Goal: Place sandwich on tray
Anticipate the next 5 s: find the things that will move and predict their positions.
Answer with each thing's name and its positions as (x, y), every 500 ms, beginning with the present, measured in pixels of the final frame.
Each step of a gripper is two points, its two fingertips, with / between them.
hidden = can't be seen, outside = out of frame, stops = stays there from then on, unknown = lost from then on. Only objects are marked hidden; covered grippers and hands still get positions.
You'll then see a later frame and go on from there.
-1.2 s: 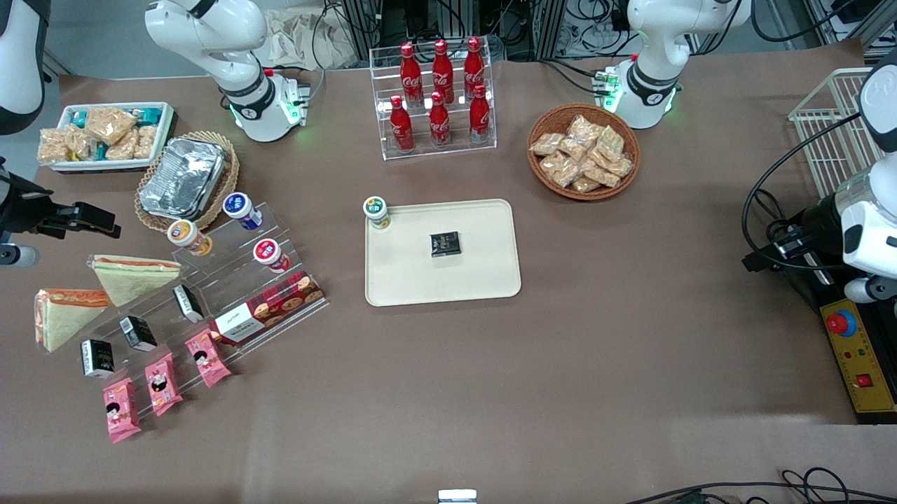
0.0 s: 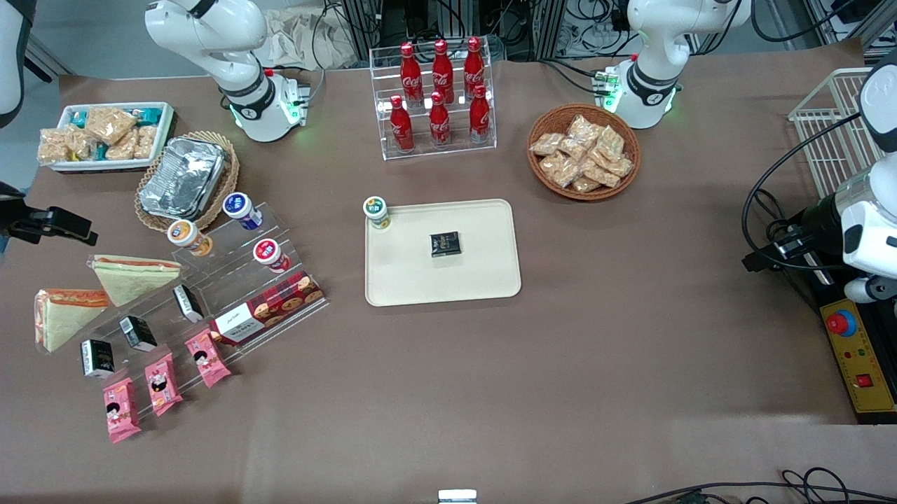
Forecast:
wrapped triangular sandwich: (67, 315) (67, 315) (67, 315) (67, 315) (67, 315) (67, 315) (67, 315) (67, 315) (59, 314) (47, 312) (40, 311)
gripper: (43, 238)/(94, 241) (28, 247)/(78, 254) (21, 257)/(63, 275) (26, 271)/(54, 301) (25, 279)/(43, 314) (23, 282)/(39, 318) (34, 289)/(50, 323) (48, 294)/(64, 326) (54, 299)/(69, 324) (58, 306)/(66, 317) (31, 300)/(38, 305)

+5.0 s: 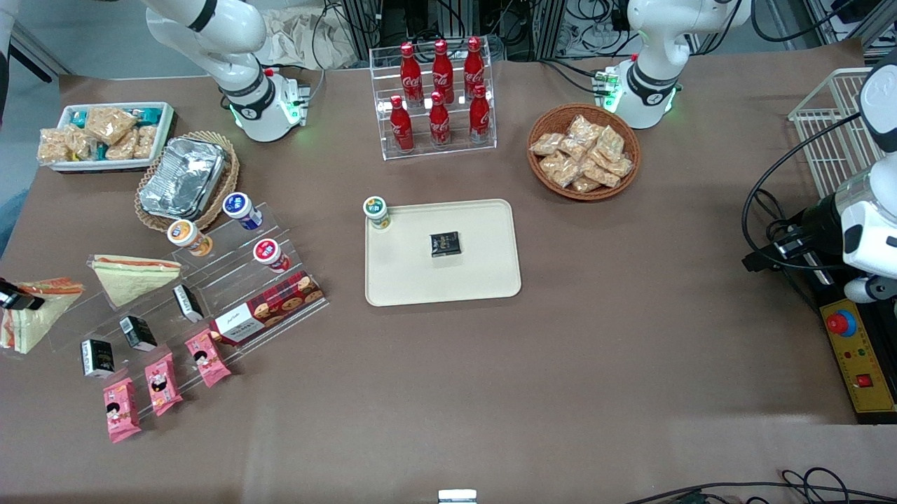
wrapped triangular sandwich: (36, 311) (95, 309) (172, 304) (323, 290) (371, 287) (418, 285) (437, 279) stops
gripper: (32, 301)/(39, 305) (52, 298)/(61, 299) (165, 284)/(175, 281) (309, 267)/(317, 261) (383, 279)/(387, 272) (414, 282)/(415, 275) (428, 279)/(428, 272) (431, 287)/(432, 261) (413, 300)/(419, 262) (324, 308)/(342, 267) (179, 308)/(214, 269)

